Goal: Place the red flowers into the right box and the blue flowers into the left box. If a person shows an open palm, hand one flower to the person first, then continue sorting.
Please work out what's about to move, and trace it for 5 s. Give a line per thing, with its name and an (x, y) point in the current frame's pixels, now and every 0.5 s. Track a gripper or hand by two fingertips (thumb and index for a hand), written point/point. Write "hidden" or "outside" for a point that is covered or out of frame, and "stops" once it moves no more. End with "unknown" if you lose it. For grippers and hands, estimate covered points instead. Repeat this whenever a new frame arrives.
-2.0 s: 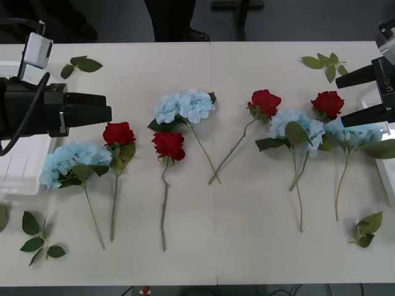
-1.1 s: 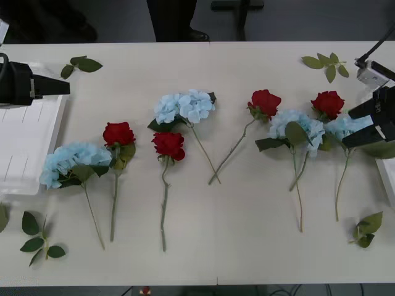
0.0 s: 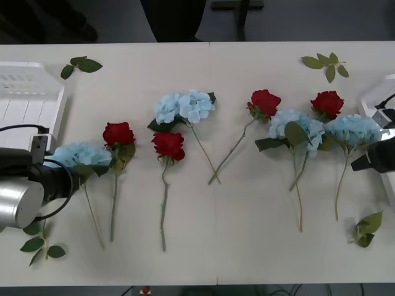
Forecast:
blue hydrangea: (79, 180) (81, 176) (81, 169) (78, 166) (59, 153) (32, 119) (6, 127) (2, 135) (3, 138) (4, 140) (5, 143)
blue hydrangea: (352, 152) (352, 152) (352, 152) (350, 151) (346, 149) (354, 137) (355, 82) (311, 41) (276, 36) (246, 39) (216, 42)
blue hydrangea: (293, 151) (293, 151) (293, 151) (293, 151) (291, 152) (286, 153) stops
red rose: (118, 165) (118, 165) (119, 164) (119, 164) (127, 159) (131, 160) stops
left gripper: (88, 177)/(83, 171) (90, 178)/(84, 166) (88, 173)/(84, 165) (85, 171)/(83, 166) (65, 160)/(64, 157) (34, 125)/(33, 122) outside outside outside outside (75, 83)/(65, 70)
right gripper: (355, 159)/(352, 166) (336, 165)/(331, 172) (326, 166)/(322, 173) (323, 166)/(318, 173) (329, 167)/(327, 174) (351, 159)/(350, 164) (349, 119)/(348, 123) (297, 83)/(297, 88) (263, 78)/(263, 83) (237, 80)/(237, 85) (210, 83)/(210, 88)

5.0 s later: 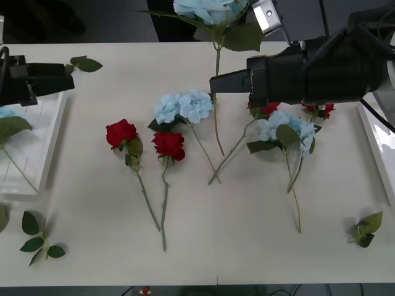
blue hydrangea: (216, 42) (216, 42) (216, 42) (216, 41) (205, 40) (151, 37) (96, 33) (30, 46) hidden hidden (2, 99)
left gripper: (75, 83)/(65, 70) (146, 127)/(139, 102) (190, 140)/(185, 116) (216, 132)/(210, 116) (225, 124)/(219, 115) (166, 115)/(162, 109) (107, 107)/(104, 103) outside outside outside outside
right gripper: (210, 83)/(210, 88) (210, 83)/(210, 88) (210, 83)/(210, 88) (210, 83)/(210, 88) (211, 81)/(211, 87) (218, 75)/(213, 82) (225, 69)/(215, 78) (277, 83)/(269, 89) (330, 103)/(326, 107) (333, 107)/(330, 113) (325, 108)/(322, 118)
human hand: outside outside outside outside outside outside outside outside (177, 9)/(193, 14) (172, 58)/(194, 72) (169, 104)/(193, 123)

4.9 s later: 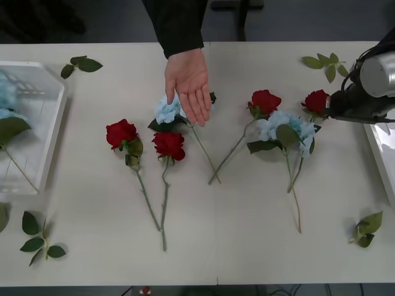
red rose: (310, 131) (310, 131) (307, 131) (304, 132) (302, 132) (309, 117) (317, 57) (281, 3) (249, 2) (244, 2) hidden
blue hydrangea: (285, 153) (283, 154) (279, 156) stops
right gripper: (327, 106)/(325, 115) (315, 116)/(312, 128) (303, 123)/(301, 135) (298, 127)/(298, 137) (298, 129)/(299, 134) (305, 113)/(306, 118) (318, 59)/(320, 64) outside outside outside outside
human hand: (169, 104)/(194, 123) (167, 106)/(191, 125) (166, 107)/(189, 125) (165, 107)/(188, 125) (163, 107)/(186, 125) (162, 106)/(184, 125) (162, 105)/(184, 125) (162, 103)/(184, 122) (229, 20)/(249, 27) (245, 2)/(260, 8) outside

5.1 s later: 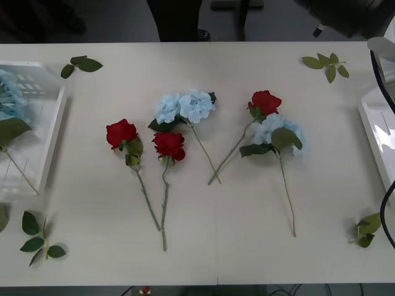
blue hydrangea: (278, 157) (278, 157) (278, 157) (278, 157) (278, 157) (278, 157) (278, 158) (284, 141) (291, 124) (297, 126) (303, 129)
red rose: (131, 160) (131, 160) (131, 160) (131, 160) (131, 160) (131, 160) (131, 160) (127, 151) (128, 135) (158, 102) (187, 69)
left gripper: outside outside outside (59, 92)/(57, 87) (118, 106)/(113, 98) (127, 131)/(121, 126) (135, 157)/(129, 155) (131, 150)/(127, 147) (132, 130)/(128, 126) (163, 95)/(160, 91) (194, 60)/(191, 55)
right gripper: outside (273, 67)/(268, 70) (295, 113)/(292, 118) (301, 160)/(297, 166) (282, 168)/(278, 176) (280, 171)/(277, 178) (278, 174)/(276, 180) (284, 158)/(283, 164) (293, 140)/(291, 146) (303, 133)/(301, 138) (314, 126)/(310, 130)

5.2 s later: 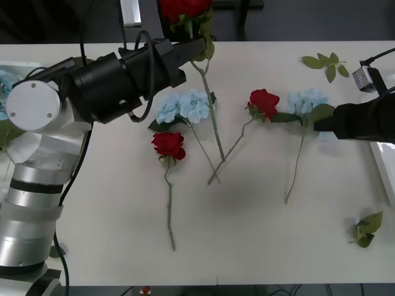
red rose: (199, 55) (228, 63) (233, 64) (233, 64) (233, 64) (231, 64) (250, 57) (296, 43) (325, 17) (291, 9) (269, 6)
left gripper: (207, 46)/(204, 41) (236, 58)/(233, 53) (241, 60)/(238, 55) (241, 60)/(238, 55) (241, 60)/(238, 55) (241, 58)/(238, 53) (246, 59)/(228, 57) (203, 85)/(189, 83) (139, 122)/(135, 120) (157, 144)/(149, 140) (173, 164)/(160, 157)
right gripper: (318, 123)/(314, 127) (296, 108)/(292, 113) (265, 113)/(260, 118) (246, 117)/(243, 122) (231, 121)/(230, 125) (232, 119)/(231, 123) (246, 110)/(245, 113) (286, 88)/(285, 92) (309, 43)/(308, 47) (278, 27)/(277, 31) (257, 25)/(255, 29)
human hand: outside outside outside outside outside outside (177, 41)/(199, 50) (178, 71)/(202, 85) (180, 74)/(204, 88) (187, 74)/(204, 89) (223, 62)/(230, 79)

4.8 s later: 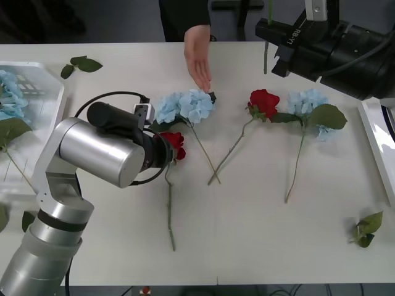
red rose: (169, 175) (169, 175) (164, 172) (152, 150) (140, 129) (138, 96) (144, 57) (188, 49) (195, 52) stops
left gripper: (173, 159)/(162, 152) (174, 171)/(157, 165) (165, 169)/(160, 166) (156, 147)/(151, 144) (146, 125)/(142, 121) (147, 91)/(144, 87) (156, 49)/(152, 44) (199, 41)/(196, 36) (207, 42)/(204, 37) stops
right gripper: (257, 26)/(256, 30) (256, 24)/(254, 28) (267, 13)/(246, 36) (279, 32)/(257, 58) (291, 51)/(268, 79) (288, 71)/(270, 92) (275, 92)/(265, 99) (238, 107)/(234, 112) (230, 108)/(225, 112) (218, 115)/(215, 119) (206, 115)/(204, 119)
human hand: (192, 74)/(203, 90) (269, 43)/(270, 62) (262, 41)/(268, 60) outside outside outside outside outside outside outside outside

